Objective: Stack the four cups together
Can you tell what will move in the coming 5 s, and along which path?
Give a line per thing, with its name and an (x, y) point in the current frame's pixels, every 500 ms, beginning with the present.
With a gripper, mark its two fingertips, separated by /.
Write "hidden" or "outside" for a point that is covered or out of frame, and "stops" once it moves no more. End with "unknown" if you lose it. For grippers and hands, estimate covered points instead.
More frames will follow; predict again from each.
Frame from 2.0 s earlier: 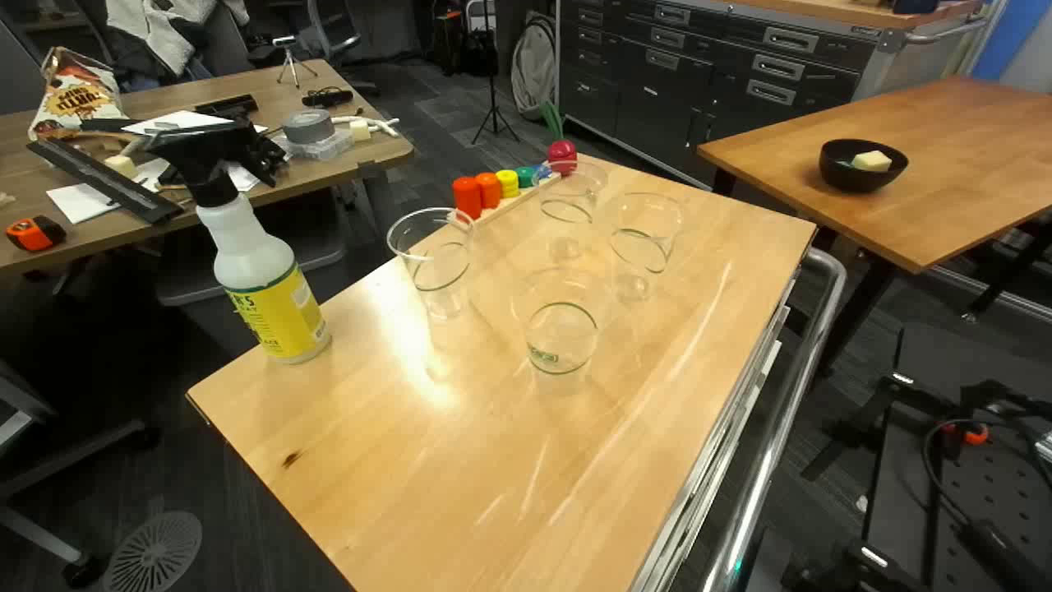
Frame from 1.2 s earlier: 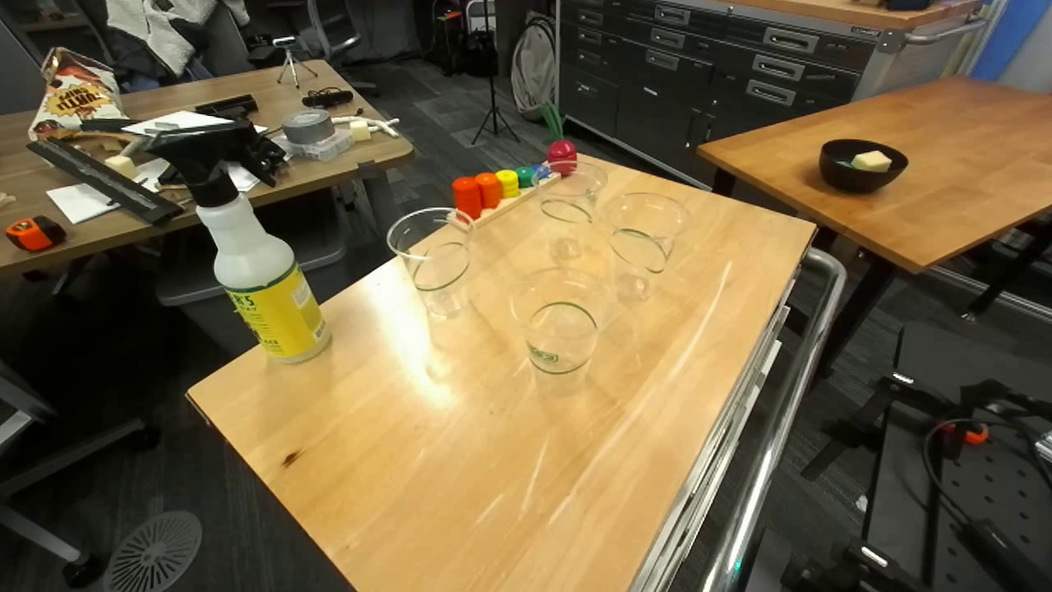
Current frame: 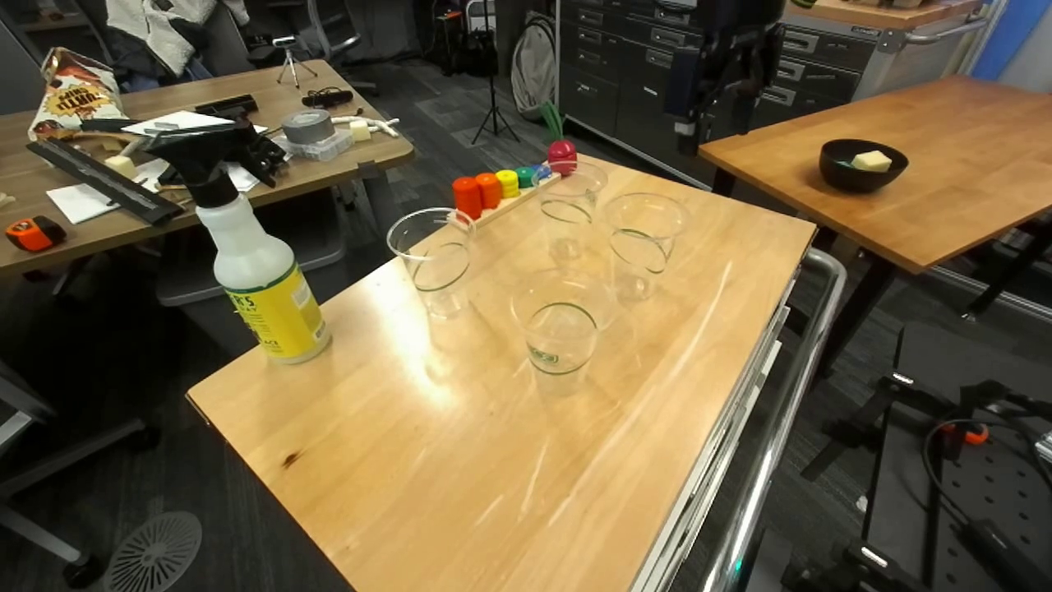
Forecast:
clear plastic cup with green stripe: (643, 243) (643, 243) (643, 243) (642, 238) (641, 233) (649, 146) (595, 94) (561, 111) (553, 115) (568, 122) (573, 136)
gripper: (735, 136)/(688, 159) (712, 172)/(667, 197) (707, 210)/(673, 231) (670, 220)/(661, 225) (666, 214)/(663, 216) (682, 129)/(678, 129) (631, 67)/(627, 67) (580, 106)/(577, 106) (582, 95)/(579, 95) (599, 107)/(596, 107) (605, 122)/(602, 122)

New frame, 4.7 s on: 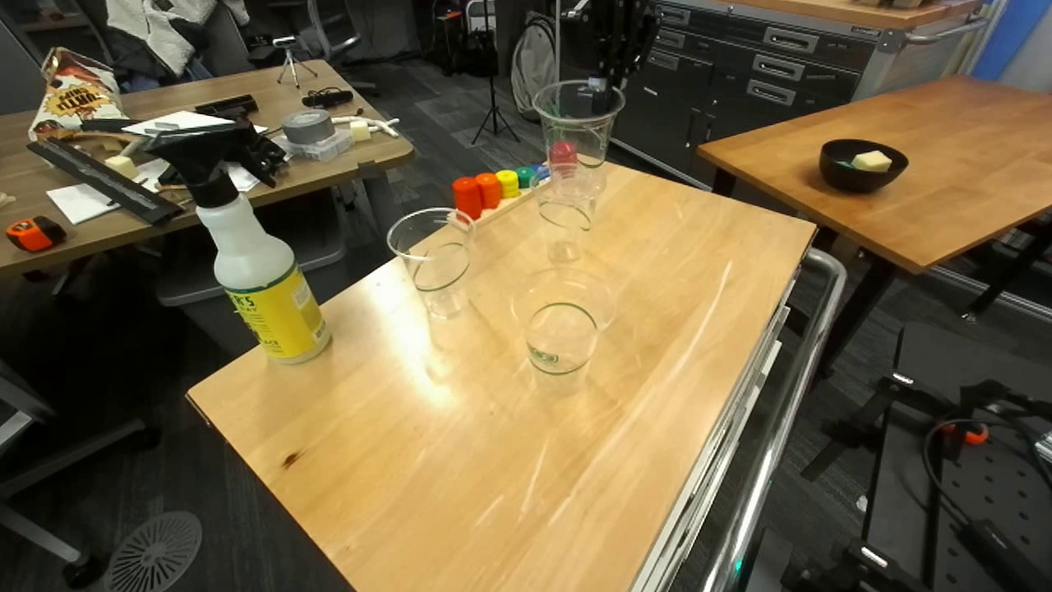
clear plastic cup with green stripe: (577, 133) (570, 139) (569, 173) (568, 206) (568, 207) (569, 208) (574, 202) (586, 181) (599, 88) (629, 83) (623, 181)
clear plastic cup with green stripe: (567, 214) (567, 214) (567, 214) (567, 214) (567, 214) (567, 214) (573, 208) (587, 187) (598, 96) (628, 93) (621, 191)
gripper: (606, 118)/(603, 118) (598, 123)/(595, 124) (596, 149)/(593, 150) (609, 154)/(586, 161) (631, 151)/(586, 168) (620, 184)/(584, 200) (589, 198)/(577, 203) (613, 177)/(610, 178) (632, 72)/(629, 71) (670, 73)/(667, 72) (649, 174)/(646, 174)

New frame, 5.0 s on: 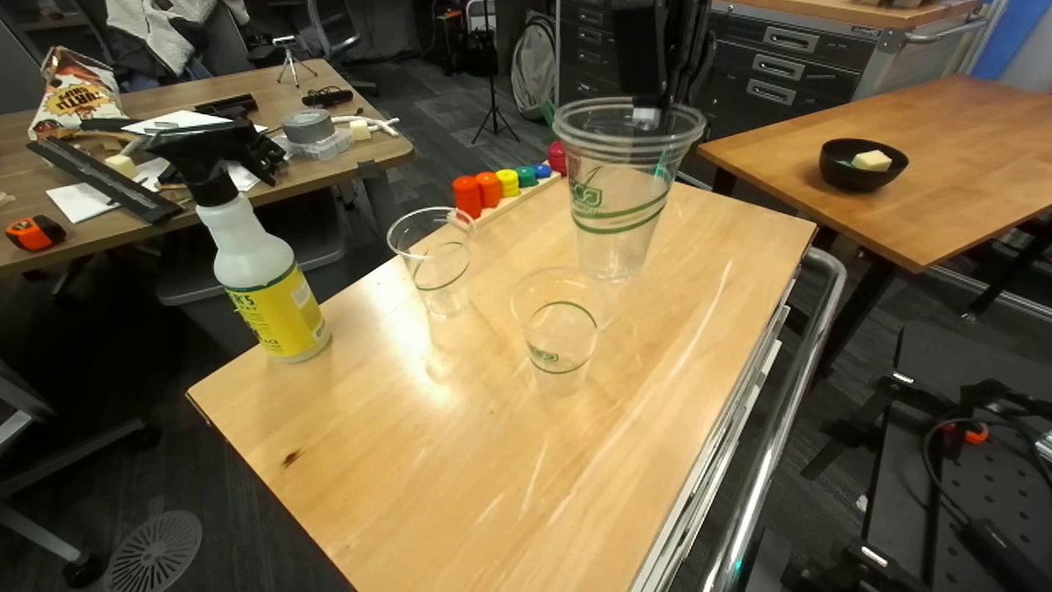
clear plastic cup with green stripe: (623, 181) (597, 226) (584, 254) (567, 282) (560, 300) (561, 312) (557, 311) (549, 300) (540, 289) (556, 251) (524, 140)
clear plastic cup with green stripe: (621, 191) (595, 234) (582, 263) (566, 289) (560, 307) (561, 317) (558, 316) (550, 305) (541, 294) (557, 258) (526, 148)
clear plastic cup with green stripe: (562, 327) (562, 327) (562, 327) (562, 327) (562, 327) (562, 327) (558, 322) (551, 311) (543, 300) (559, 265) (529, 156)
gripper: (649, 174)/(646, 174) (621, 211)/(618, 212) (608, 241)/(605, 242) (595, 262)/(592, 263) (591, 250)/(568, 262) (606, 231)/(562, 255) (614, 258)/(576, 289) (590, 297)/(564, 323) (562, 284)/(558, 287) (582, 243)/(579, 246) (558, 127)/(554, 128)

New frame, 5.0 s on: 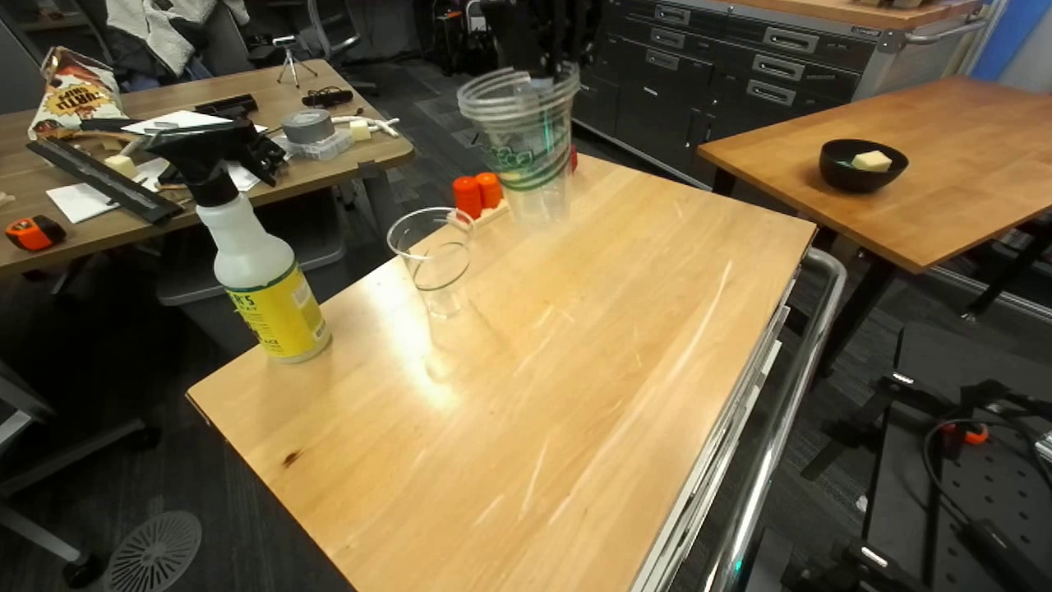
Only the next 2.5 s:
clear plastic cup with green stripe: (524, 140) (463, 161) (421, 162) (406, 172) (409, 189) (427, 223)
clear plastic cup with green stripe: (526, 148) (466, 170) (424, 170) (409, 180) (412, 198) (430, 230)
clear plastic cup with green stripe: (529, 156) (469, 178) (427, 178) (412, 188) (415, 206) (432, 237)
gripper: (558, 127)/(554, 128) (497, 147)/(492, 149) (446, 159)/(442, 161) (447, 157)/(443, 159) (447, 181)/(443, 183) (456, 178)/(427, 188)

